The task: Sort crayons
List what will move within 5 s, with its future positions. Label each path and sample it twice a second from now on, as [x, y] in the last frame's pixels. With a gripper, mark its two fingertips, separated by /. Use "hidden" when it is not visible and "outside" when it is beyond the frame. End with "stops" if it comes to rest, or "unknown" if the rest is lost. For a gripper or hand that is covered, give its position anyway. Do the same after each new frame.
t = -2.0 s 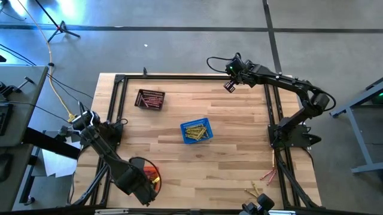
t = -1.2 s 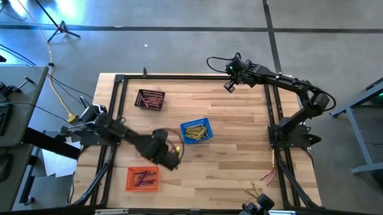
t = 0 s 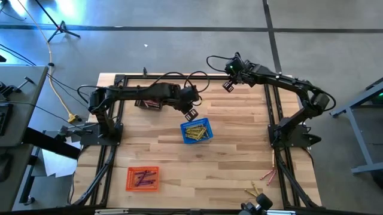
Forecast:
robot's left gripper: [188, 105]/[189, 107] [181, 101]/[182, 103] [179, 92]/[179, 94] [189, 78]/[190, 81] [189, 71]/[188, 74] [155, 56]/[155, 61] [122, 58]/[122, 63] [101, 53]/[102, 58] stops
robot's right gripper: [232, 76]/[232, 75] [229, 90]/[230, 89] [249, 89]/[249, 89] [242, 135]/[242, 135] [248, 176]/[248, 175] [252, 190]/[253, 189] [258, 190]/[262, 187] [258, 189]/[262, 186] [261, 186]/[261, 186] [243, 182]/[243, 182] [216, 141]/[216, 141]

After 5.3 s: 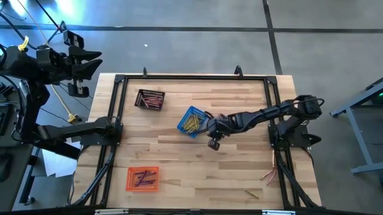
yellow crayon: [251, 193] [251, 193] [251, 193] [251, 193] [251, 193] hidden hidden hidden hidden [212, 131] [202, 124]
robot's left gripper: [102, 53]/[103, 59] [103, 54]/[103, 59] [105, 55]/[105, 60] [105, 55]/[106, 61] [109, 58]/[110, 64] [116, 58]/[116, 63] [127, 56]/[127, 60] [129, 55]/[130, 60] [127, 55]/[128, 60] stops
robot's right gripper: [209, 135]/[209, 134] [200, 124]/[200, 124] [194, 119]/[195, 117] [217, 148]/[219, 145] [234, 183]/[237, 180] [247, 196]/[249, 193] [251, 195]/[253, 192] [250, 193]/[252, 190] [249, 192]/[250, 191] [230, 154]/[230, 154] [197, 111]/[197, 111]

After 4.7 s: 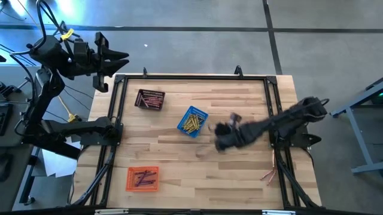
yellow crayon: [212, 131] [195, 119] [192, 119] stops
robot's left gripper: [128, 55]/[128, 60] [123, 57]/[123, 61] [113, 59]/[113, 64] [113, 63]/[113, 68] [114, 62]/[115, 68] [113, 54]/[115, 60] [122, 47]/[123, 52] [122, 50]/[121, 55] [123, 46]/[122, 50] [147, 50]/[146, 54] [145, 52]/[144, 56]
robot's right gripper: [221, 130]/[221, 129] [190, 107]/[190, 107] [192, 119]/[193, 117] [214, 142]/[215, 141] [241, 161]/[243, 160] [244, 180]/[246, 179] [247, 174]/[249, 172] [259, 173]/[259, 171] [261, 175]/[261, 171] [269, 180]/[268, 176] [266, 180]/[265, 176]

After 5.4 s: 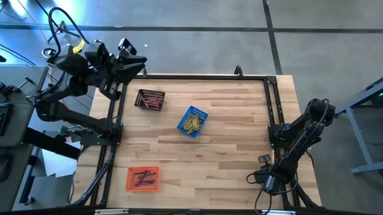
pink crayon: hidden hidden hidden [209, 112] [171, 91] [145, 93] [148, 98] stops
pink crayon: hidden hidden hidden [210, 113] [172, 91] [147, 94] [150, 99] stops
robot's left gripper: [144, 59]/[143, 63] [144, 62]/[142, 67] [146, 64]/[144, 68] [141, 63]/[139, 68] [126, 66]/[124, 71] [118, 68]/[117, 72] [124, 72]/[122, 77] [125, 73]/[124, 78] [128, 76]/[127, 81] [129, 67]/[130, 71] [130, 57]/[132, 61]
robot's right gripper: [266, 178]/[264, 174] [264, 175]/[264, 174] [242, 152]/[242, 151] [207, 115]/[207, 115] [172, 90]/[172, 89] [145, 90]/[146, 89] [151, 91]/[151, 89] [155, 90]/[156, 88] [197, 95]/[199, 92] [229, 116]/[232, 114] [257, 149]/[261, 149]

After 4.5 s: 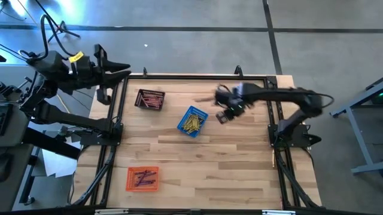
yellow crayon: [273, 158] hidden hidden hidden hidden hidden hidden [264, 160] hidden [214, 106] [196, 115]
robot's left gripper: [129, 67]/[130, 71] [130, 57]/[132, 61] [131, 56]/[133, 61] [131, 56]/[133, 60] [133, 56]/[134, 61] [133, 56]/[134, 61] [135, 57]/[137, 61] [142, 59]/[143, 63] [142, 59]/[143, 63] [139, 58]/[141, 62] [129, 56]/[131, 60]
robot's right gripper: [229, 116]/[232, 114] [257, 149]/[261, 149] [268, 163]/[272, 163] [269, 167]/[273, 167] [274, 163]/[278, 163] [273, 163]/[276, 163] [272, 162]/[276, 161] [267, 162]/[268, 162] [247, 151]/[247, 151] [219, 112]/[219, 111] [193, 113]/[193, 113]

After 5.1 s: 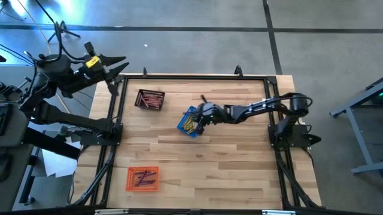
robot's left gripper: [126, 57]/[129, 62] [117, 57]/[120, 61] [118, 58]/[120, 62] [118, 59]/[120, 63] [116, 56]/[119, 60] [115, 56]/[117, 60] [108, 56]/[111, 60] [107, 55]/[110, 59] [106, 53]/[109, 57] stops
robot's right gripper: [192, 118]/[192, 117] [197, 123]/[198, 122] [215, 126]/[216, 124] [241, 152]/[243, 150] [253, 189]/[255, 188] [269, 203]/[273, 201] [270, 205]/[278, 203] [269, 207]/[276, 205] [277, 206]/[284, 203] [277, 204]/[285, 201] [279, 204]/[283, 201]

